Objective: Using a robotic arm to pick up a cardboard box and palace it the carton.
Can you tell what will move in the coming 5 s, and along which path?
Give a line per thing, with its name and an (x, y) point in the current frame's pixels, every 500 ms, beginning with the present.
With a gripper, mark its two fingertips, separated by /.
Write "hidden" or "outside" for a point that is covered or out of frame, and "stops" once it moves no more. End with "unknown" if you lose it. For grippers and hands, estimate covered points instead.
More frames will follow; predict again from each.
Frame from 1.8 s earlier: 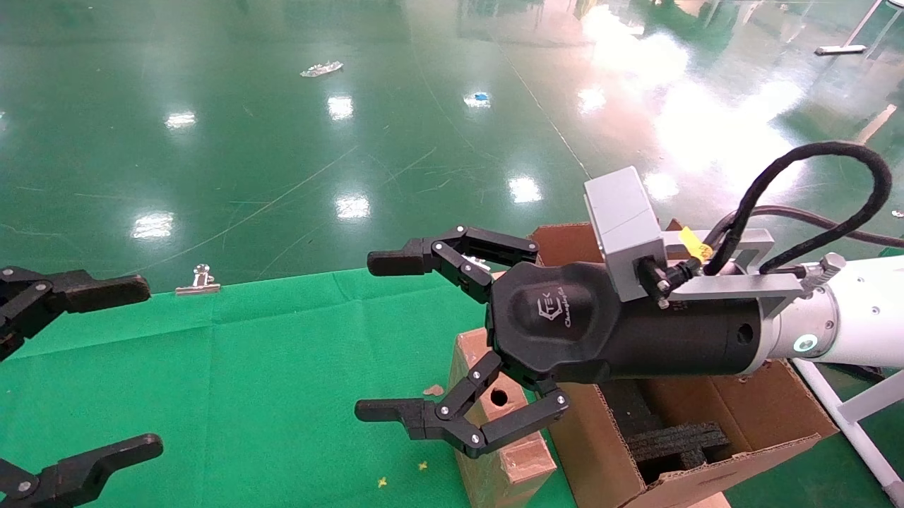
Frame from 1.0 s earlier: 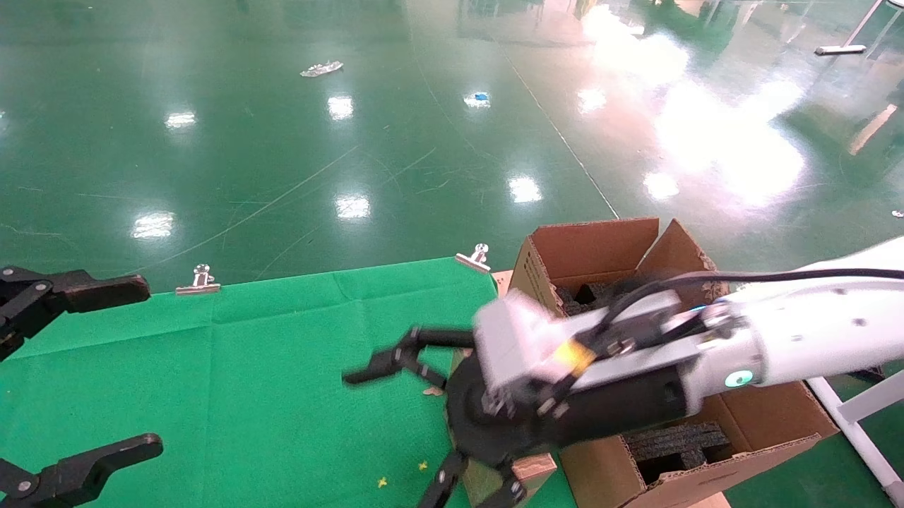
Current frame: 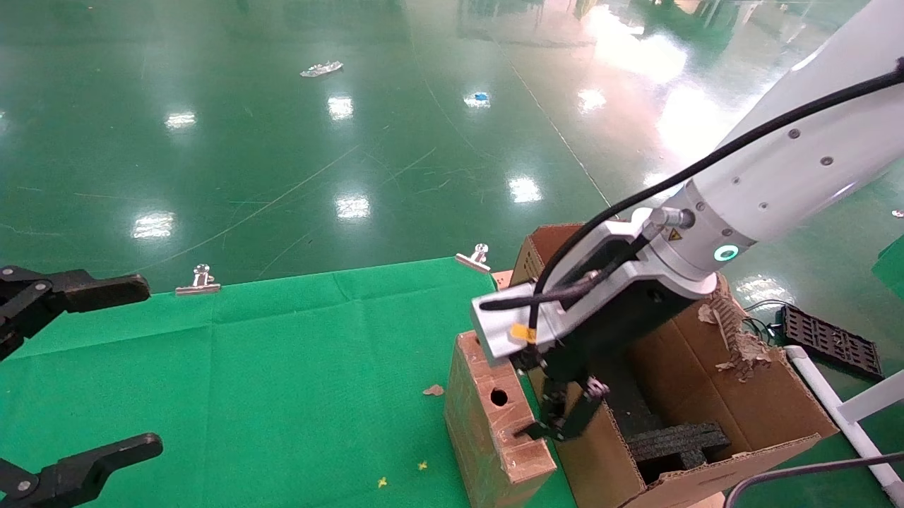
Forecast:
small brown cardboard box: (496, 421) (496, 421) (496, 421) (496, 421) (499, 421) (504, 423) (495, 402) (563, 156) (620, 171) (669, 265) (705, 344)
robot's left gripper: outside/(32, 357) outside/(32, 357) outside/(32, 357) outside/(32, 357) outside/(32, 357) outside/(39, 360) (66, 472)/(61, 378) (78, 437)/(75, 402) (79, 423)/(78, 414) (79, 430)/(77, 408) (71, 461)/(66, 384)
robot's right gripper: (506, 443)/(476, 370) (541, 457)/(510, 385) (510, 433)/(523, 370) (484, 449)/(514, 398) (493, 458)/(521, 406) (504, 463)/(527, 419) (504, 419)/(515, 398) (551, 203)/(560, 195) (681, 224)/(691, 220) (712, 309)/(722, 306) (717, 345)/(728, 343)

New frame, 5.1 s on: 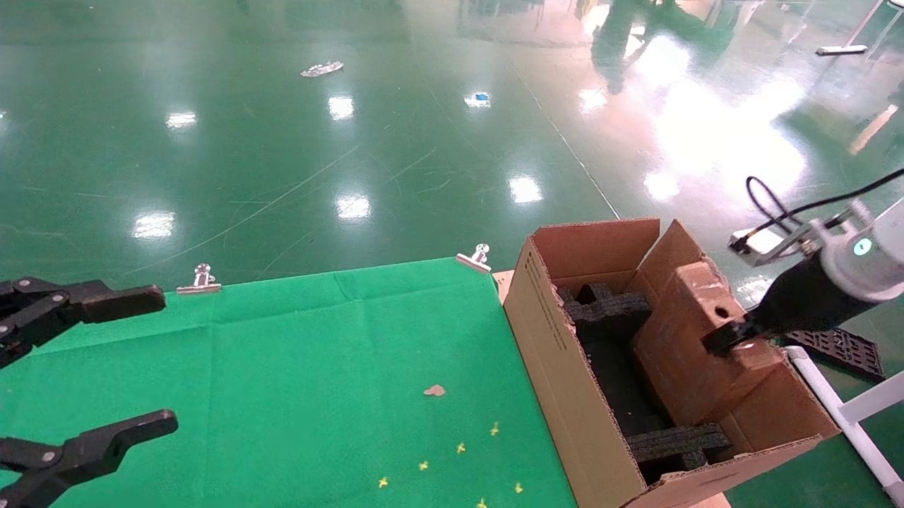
small brown cardboard box: (702, 349) (683, 358) (670, 365) (673, 364) (676, 366) (666, 374) (654, 382) stops
robot's left gripper: (67, 471)/(62, 379) (46, 506)/(40, 361) outside/(32, 357) stops
robot's right gripper: (713, 350)/(723, 348) (678, 373)/(687, 371) (669, 384)/(676, 381) (674, 383)/(686, 378) (669, 380)/(695, 370) (660, 342)/(698, 327) (666, 203)/(707, 183) (608, 177)/(644, 152) (499, 224)/(525, 190) (427, 273)/(446, 222) (386, 346)/(397, 261)

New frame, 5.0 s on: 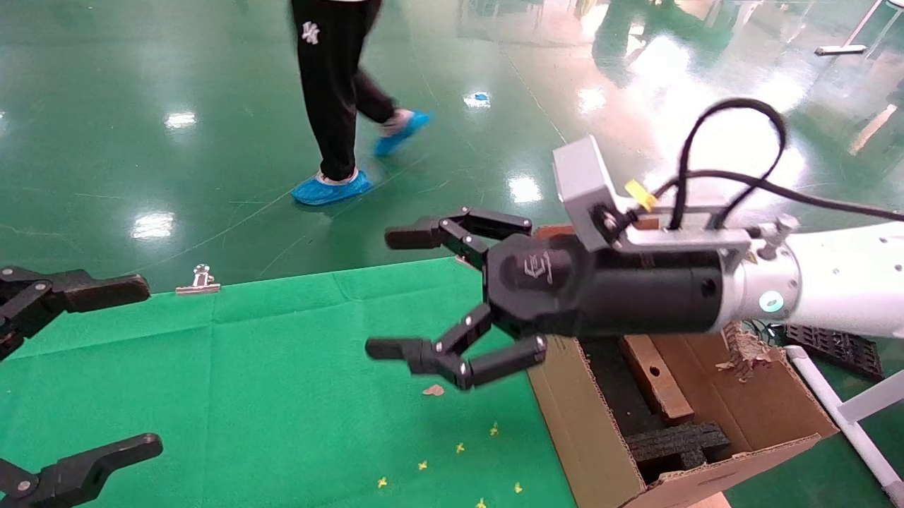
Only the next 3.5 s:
robot's right gripper: (386, 346)/(397, 261) (377, 424)/(379, 304) (377, 417)/(380, 300) stops

